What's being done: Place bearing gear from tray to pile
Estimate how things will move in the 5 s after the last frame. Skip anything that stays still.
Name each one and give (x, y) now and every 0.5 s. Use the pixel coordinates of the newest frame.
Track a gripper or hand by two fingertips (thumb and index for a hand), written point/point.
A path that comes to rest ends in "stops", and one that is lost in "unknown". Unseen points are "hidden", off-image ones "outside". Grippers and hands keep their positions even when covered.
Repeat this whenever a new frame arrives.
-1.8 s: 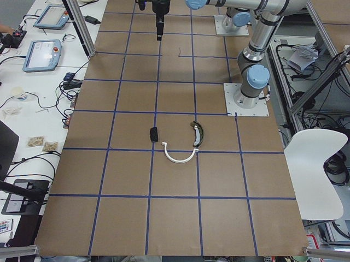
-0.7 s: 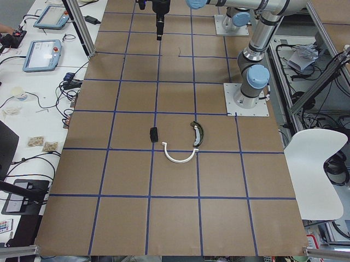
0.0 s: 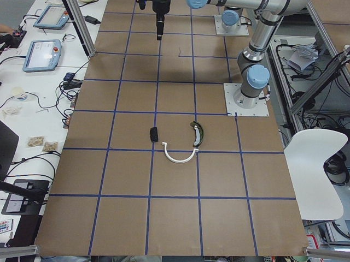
operator's hand: (10, 34)/(14, 32) (7, 30)/(10, 26) (6, 29)/(7, 23) (6, 29)/(8, 23) (6, 29)/(8, 24) (7, 29)/(9, 24) (7, 29)/(9, 24) (7, 29)/(9, 24) (8, 30)/(10, 26) (9, 32)/(12, 28) (10, 33)/(14, 31)

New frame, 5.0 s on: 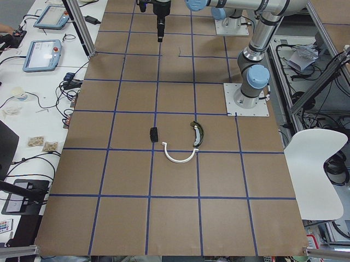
operator's hand: (10, 33)/(14, 31) (11, 34)/(14, 31) (11, 34)/(15, 32) (11, 34)/(15, 32) (11, 34)/(15, 32) (11, 34)/(15, 32) (11, 34)/(14, 32) (9, 33)/(12, 30) (7, 30)/(8, 25) stops
robot's left gripper: (160, 43)/(160, 31) (154, 42)/(154, 31) (162, 45)/(162, 33) (167, 46)/(167, 35) (167, 50)/(166, 38) (165, 54)/(164, 43) (161, 59)/(161, 48) (158, 55)/(159, 44) (159, 55)/(161, 45) (161, 58)/(163, 49) (163, 59)/(165, 50)
robot's right gripper: outside outside outside (160, 23)/(161, 21) (161, 36)/(162, 34) (159, 38)/(161, 33) (154, 20)/(156, 14) outside outside outside outside

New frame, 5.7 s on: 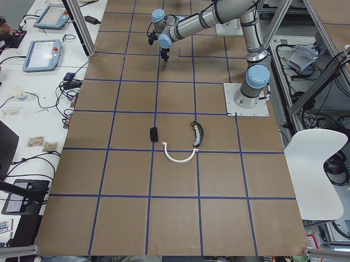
small black bearing gear: (167, 57) (167, 57) (167, 57) (167, 58) (164, 76) (161, 100) (161, 121) (168, 136) hidden (172, 136) (172, 136)
small black bearing gear: hidden hidden hidden hidden hidden hidden hidden (162, 62) (160, 68) (158, 73) (157, 74)
operator's hand: (7, 30)/(8, 25) (8, 32)/(11, 28) (10, 33)/(14, 31) (11, 34)/(15, 31) (11, 34)/(15, 32) (11, 34)/(15, 32) (11, 34)/(15, 32) (11, 33)/(15, 31) (4, 36)/(8, 33) outside outside
robot's left gripper: (166, 61)/(168, 52) (167, 62)/(168, 54) (168, 62)/(169, 56) (168, 59)/(168, 56) (159, 63)/(159, 60) (154, 89)/(154, 85) (168, 122)/(168, 117) (174, 135)/(174, 130) (173, 138)/(173, 133) (173, 139)/(173, 134) (172, 141)/(171, 130)
robot's right gripper: outside outside outside outside outside (164, 17)/(165, 15) (164, 40)/(165, 38) (163, 42)/(166, 38) (158, 31)/(162, 23) outside outside

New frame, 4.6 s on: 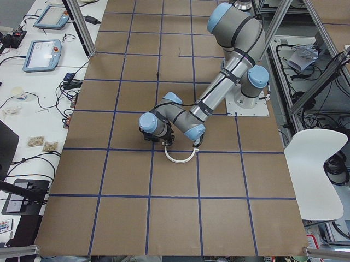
robot's left gripper: (173, 139)/(173, 133) (170, 139)/(169, 127) (152, 113)/(154, 99) (147, 87)/(148, 76) (153, 81)/(147, 71) (158, 78)/(150, 71) (159, 78)/(151, 70) (161, 77)/(153, 70) (159, 78)/(152, 71) (160, 77)/(153, 71) (161, 77)/(155, 72)

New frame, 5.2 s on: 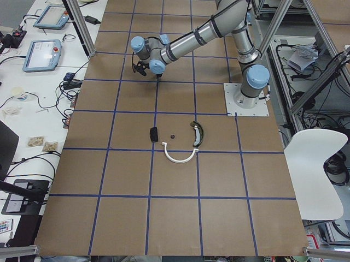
small black bearing gear: (159, 75) (160, 82) (161, 88) (162, 95) (166, 111) (169, 125) stops
robot's left gripper: (161, 76)/(157, 73) (159, 75)/(158, 74) (156, 82)/(155, 81) (166, 98)/(165, 96) (173, 119)/(172, 117) (171, 127)/(171, 126) (171, 129)/(170, 128) (174, 132)/(170, 124) (163, 125)/(158, 113) (148, 93)/(143, 80) (149, 58)/(147, 46)

